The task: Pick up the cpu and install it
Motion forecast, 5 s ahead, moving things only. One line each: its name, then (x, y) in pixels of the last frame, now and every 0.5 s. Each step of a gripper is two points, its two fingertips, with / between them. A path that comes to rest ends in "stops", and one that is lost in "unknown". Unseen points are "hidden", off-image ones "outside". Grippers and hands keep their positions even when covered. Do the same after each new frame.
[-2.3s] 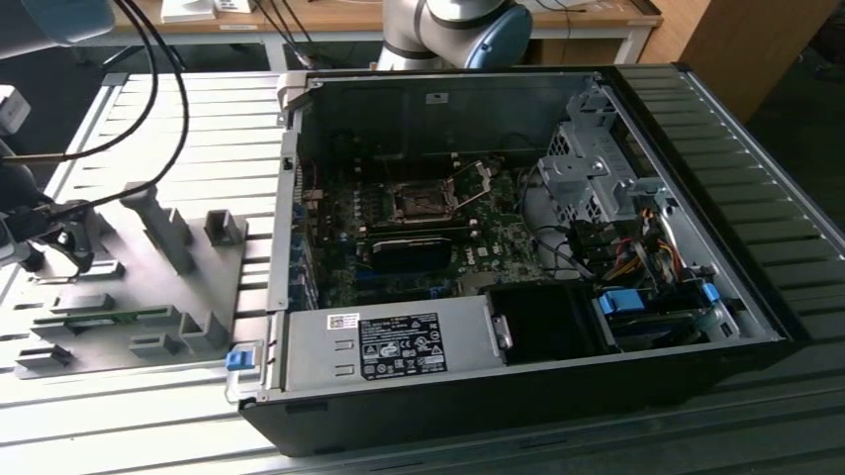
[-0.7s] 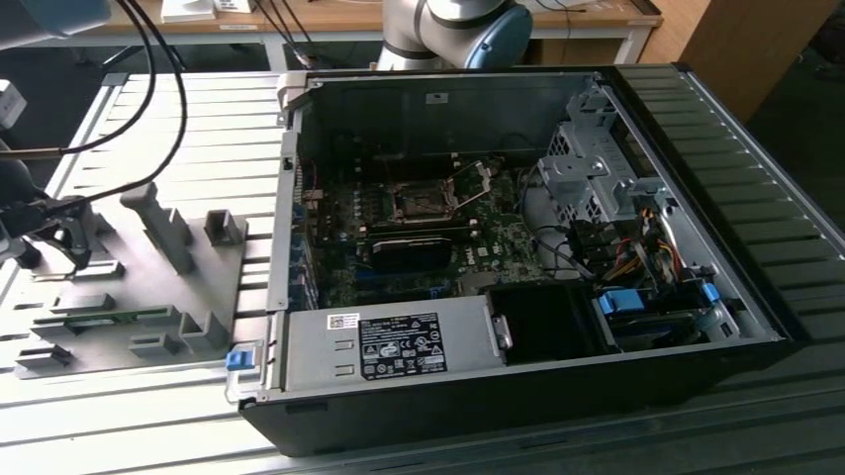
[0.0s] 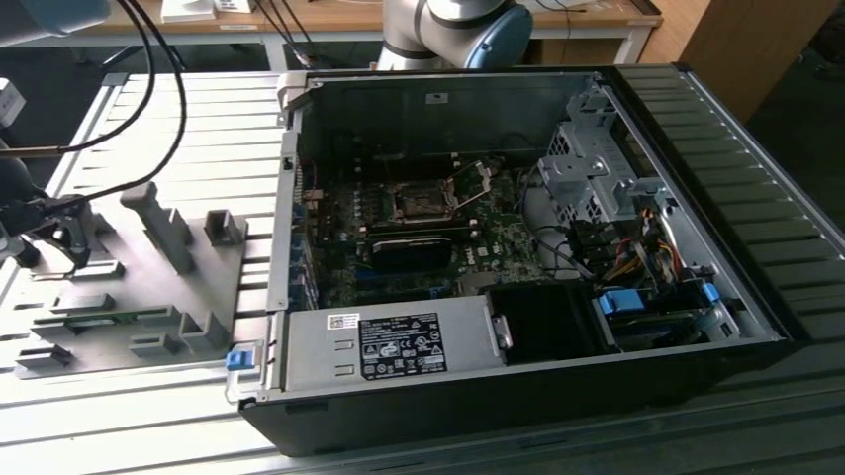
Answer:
square silver CPU: (51, 263) (51, 262) (50, 261) (48, 259) (46, 257) (45, 256) (43, 253) (41, 250) (39, 248) stops
gripper: (94, 279)/(52, 281) (94, 279)/(51, 280) (92, 277)/(49, 279) (91, 276)/(48, 278) (90, 275)/(47, 277) (88, 274)/(45, 275) (86, 271)/(42, 273) (83, 269)/(39, 271) (82, 268)/(37, 269) stops

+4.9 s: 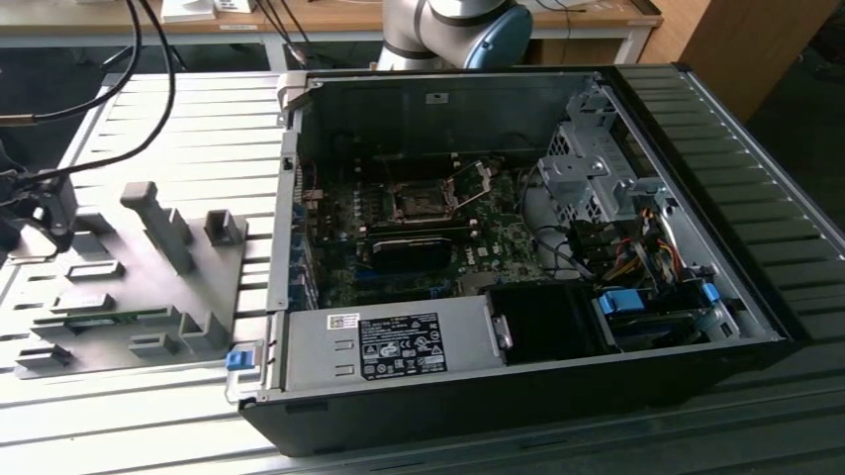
square silver CPU: (34, 245) (32, 243) (30, 241) (29, 240) (27, 238) (24, 235) (22, 233) (19, 230) (14, 225) (8, 219) hidden
gripper: (78, 264)/(33, 266) (76, 262)/(30, 264) (74, 261)/(29, 262) (73, 260)/(27, 261) (71, 258)/(25, 259) (70, 257)/(23, 258) (67, 255)/(21, 256) (64, 251)/(17, 252) (59, 247)/(12, 248) (54, 242)/(5, 243) (46, 235)/outside

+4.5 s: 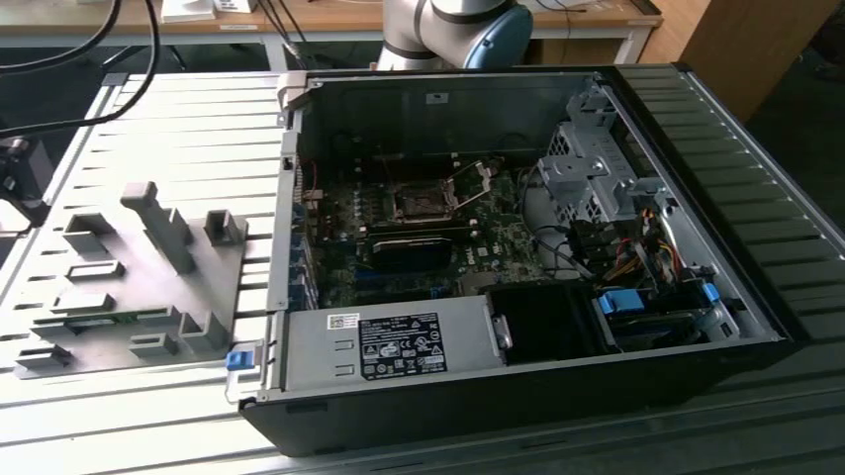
square silver CPU: (8, 219) hidden hidden hidden hidden hidden hidden hidden hidden hidden (5, 138)
gripper: (54, 242)/(5, 243) (46, 235)/outside (33, 222)/outside (18, 207)/outside (0, 191)/outside outside outside (5, 172)/outside (19, 171)/outside (34, 170)/outside (50, 169)/outside

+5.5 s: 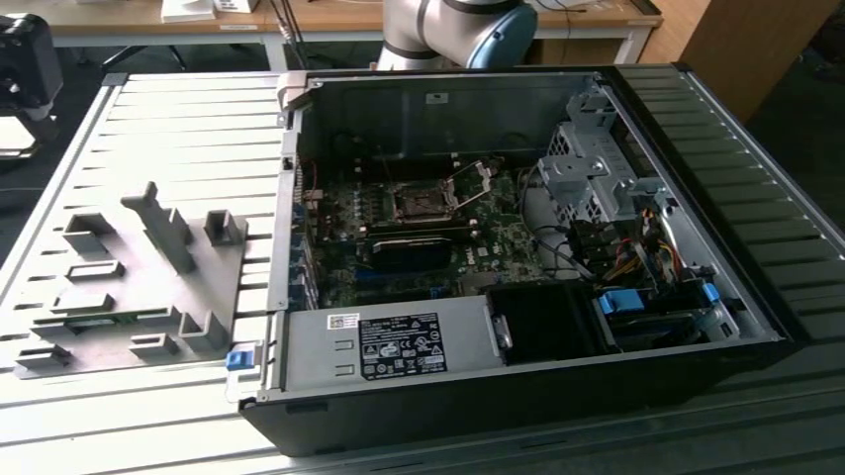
square silver CPU: (15, 137) (24, 137) (35, 137) (45, 136) (56, 136) (69, 135) (82, 135) (95, 135) (108, 134) (121, 133) (135, 132)
gripper: (60, 168)/(2, 168) (72, 167)/(14, 167) (83, 166)/(26, 166) (95, 165)/(38, 165) (106, 164)/(49, 164) (118, 163)/(62, 163) (129, 162)/(74, 162) (141, 162)/(85, 161) (153, 161)/(98, 160) (165, 160)/(111, 159) (178, 159)/(123, 158)

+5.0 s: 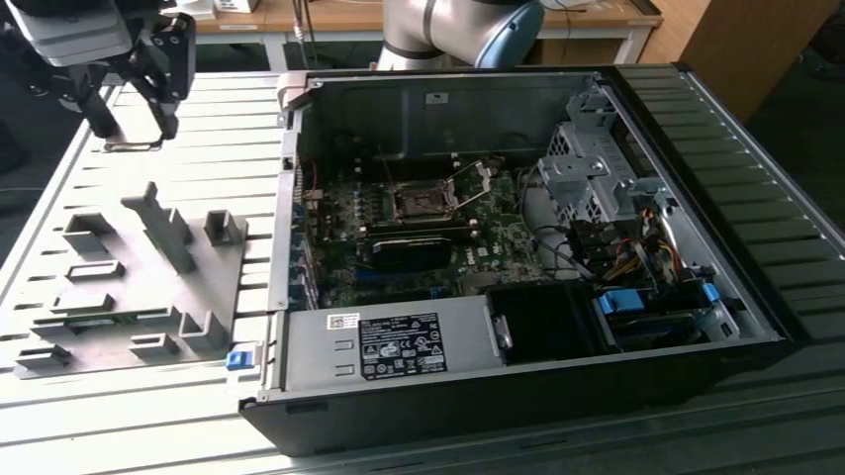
square silver CPU: (135, 132) (147, 131) (160, 131) (170, 131) (188, 130) (210, 129) (239, 128) (266, 127) (294, 127) (319, 125) (337, 123)
gripper: (178, 159)/(123, 158) (189, 157)/(135, 157) (201, 157)/(148, 156) (211, 156)/(157, 155) (225, 154)/(172, 154) (249, 153)/(197, 152) (275, 151)/(224, 151) (301, 151)/(251, 150) (326, 150)/(278, 150) (350, 149)/(302, 148) (365, 144)/(319, 143)

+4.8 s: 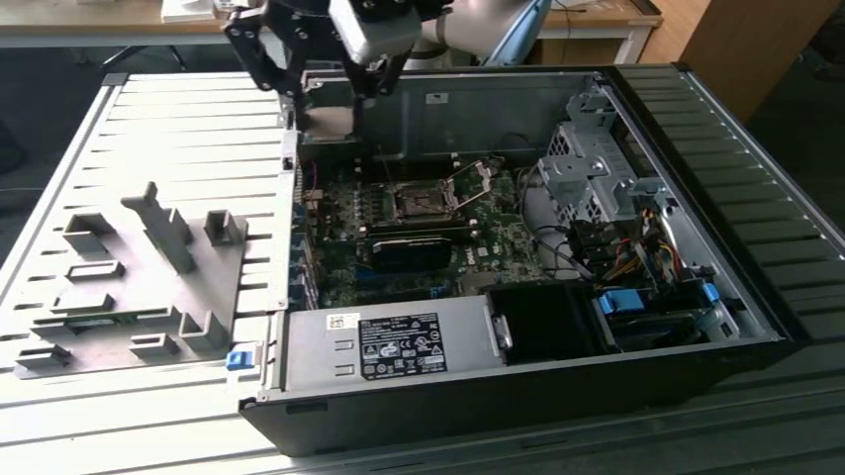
square silver CPU: (330, 124) (348, 122) (366, 119) (384, 117) (403, 115) (424, 113) (433, 113) (441, 113) stops
gripper: (359, 146)/(312, 145) (376, 142)/(330, 141) (393, 139)/(348, 138) (409, 135)/(365, 135) (427, 133)/(384, 133) (447, 131)/(404, 131) (458, 131)/(416, 131) (461, 131)/(419, 130) stops

